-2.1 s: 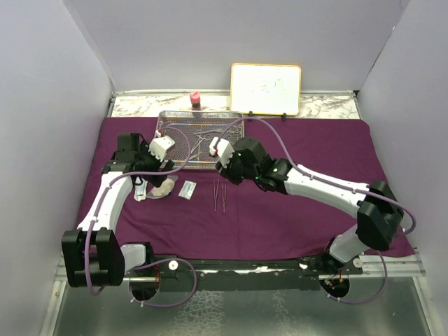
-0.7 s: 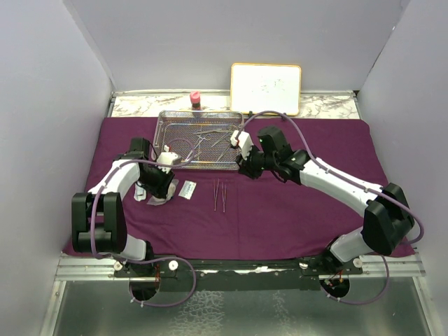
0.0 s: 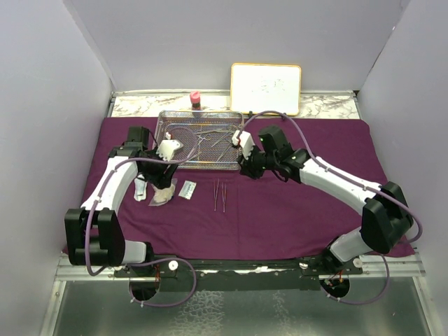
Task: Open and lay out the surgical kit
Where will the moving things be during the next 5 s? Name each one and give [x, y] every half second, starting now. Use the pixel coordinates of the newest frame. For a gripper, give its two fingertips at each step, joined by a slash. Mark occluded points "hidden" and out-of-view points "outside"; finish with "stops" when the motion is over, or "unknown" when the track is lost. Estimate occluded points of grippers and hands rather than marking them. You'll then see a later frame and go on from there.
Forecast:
robot's left gripper: [161, 176]/[171, 185] [189, 176]/[195, 188] [191, 176]/[197, 188] [192, 179]/[196, 188] [189, 185]/[193, 192] [189, 180]/[195, 189] [151, 165]/[161, 171] [135, 176]/[147, 180] [138, 180]/[146, 182] [138, 186]/[147, 188] [136, 172]/[150, 177]
robot's right gripper: [241, 172]/[243, 167] [250, 162]/[253, 158] [249, 163]/[252, 158] stops

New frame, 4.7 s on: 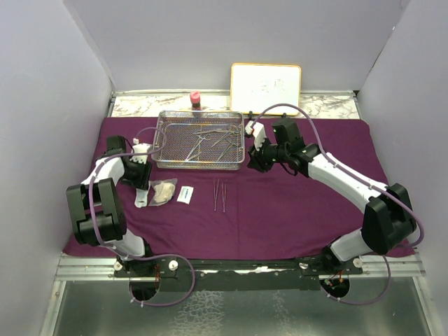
robot's left gripper: [138, 185]/[148, 187] [135, 161]/[152, 167] [165, 130]/[182, 143] [194, 120]/[207, 132] [212, 130]/[220, 138] [213, 128]/[220, 135] [216, 139]/[221, 144] [220, 142]/[222, 144] [220, 142]/[221, 143] [219, 144]/[219, 145] [215, 143]/[216, 144]
robot's right gripper: [248, 165]/[251, 161] [249, 163]/[252, 159] [265, 150]/[277, 139] [271, 150]/[286, 137] [270, 152]/[284, 139] [270, 152]/[284, 140] [270, 153]/[283, 141] stops

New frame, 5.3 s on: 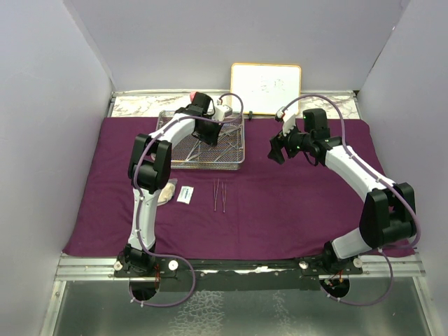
robot's left gripper: [215, 143]/[216, 144] [216, 140]/[216, 141] [216, 139]/[216, 139] [215, 139]/[217, 141] [217, 137]/[222, 142] [217, 139]/[221, 142] [219, 140]/[220, 141] [219, 139]/[220, 140] [218, 139]/[218, 139] [218, 144]/[220, 145] [218, 151]/[223, 156]

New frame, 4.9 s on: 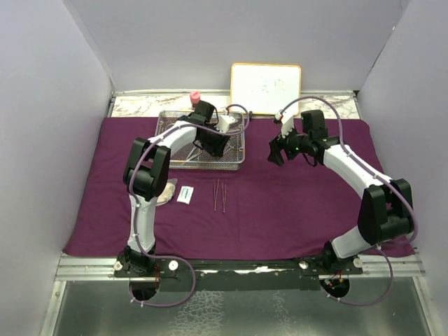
robot's left gripper: [217, 151]/[222, 156] [220, 152]/[225, 158] [220, 154]/[223, 156] [220, 153]/[221, 154] [218, 153]/[219, 155] [216, 154]/[216, 154] [208, 143]/[210, 144] [201, 126]/[206, 131] [200, 129]/[205, 133] [196, 141]/[202, 145] [193, 145]/[200, 150]

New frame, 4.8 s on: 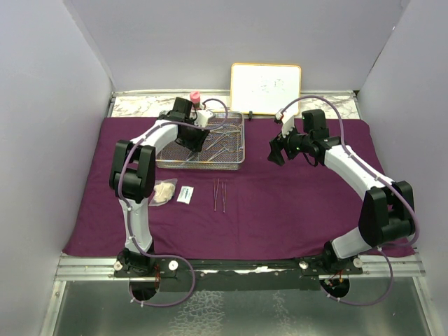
robot's left gripper: [194, 145]/[200, 150] [192, 143]/[199, 148] [191, 147]/[196, 150] [192, 148]/[193, 149] [193, 147]/[193, 148] [192, 148]/[192, 149] [192, 148]/[193, 149] [195, 144]/[200, 149] [161, 124]/[176, 131] [151, 131]/[167, 135] [160, 133]/[167, 135]
robot's right gripper: [269, 158]/[281, 146] [269, 158]/[281, 146] [269, 158]/[281, 146] [269, 158]/[281, 146] [269, 158]/[281, 146] [269, 158]/[281, 146] [269, 158]/[281, 146] [266, 158]/[276, 147] [240, 148]/[250, 139] [238, 148]/[249, 142] [238, 147]/[246, 144]

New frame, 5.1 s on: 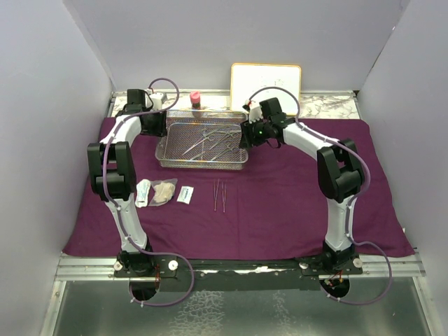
wire mesh tray: [203, 140] [216, 142] [230, 144] [242, 144] [246, 142] [252, 141] [255, 141] stops
long steel ring-handled forceps: [199, 143] [212, 144] [225, 146] [237, 145] [241, 144] [245, 143] stops
small steel scissors: [223, 152] [236, 154] [249, 156] [261, 155] [264, 154] [270, 153] [273, 153] stops
steel hemostat clamp: [222, 140] [235, 143] [248, 145] [260, 144] [263, 142] [267, 142] stops
slim steel scissors: [224, 132] [238, 134] [251, 136] [262, 136] [265, 133] [268, 132] stops
robot's left gripper: [161, 133]/[167, 134] [173, 133]/[177, 134] [190, 133]/[194, 135] [202, 133]/[206, 135] [204, 134]/[209, 136] [210, 134]/[221, 140] [198, 120]/[215, 130] [186, 124]/[202, 132] [184, 124]/[201, 133] [185, 125]/[201, 134] [186, 128]/[202, 136]
robot's right gripper: [239, 147]/[246, 144] [252, 148]/[258, 146] [269, 152]/[275, 149] [282, 151]/[287, 148] [285, 147]/[290, 145] [277, 135]/[288, 127] [274, 136]/[284, 122] [269, 144]/[272, 131] [270, 157]/[271, 146] [271, 161]/[271, 152] [272, 157]/[272, 154]

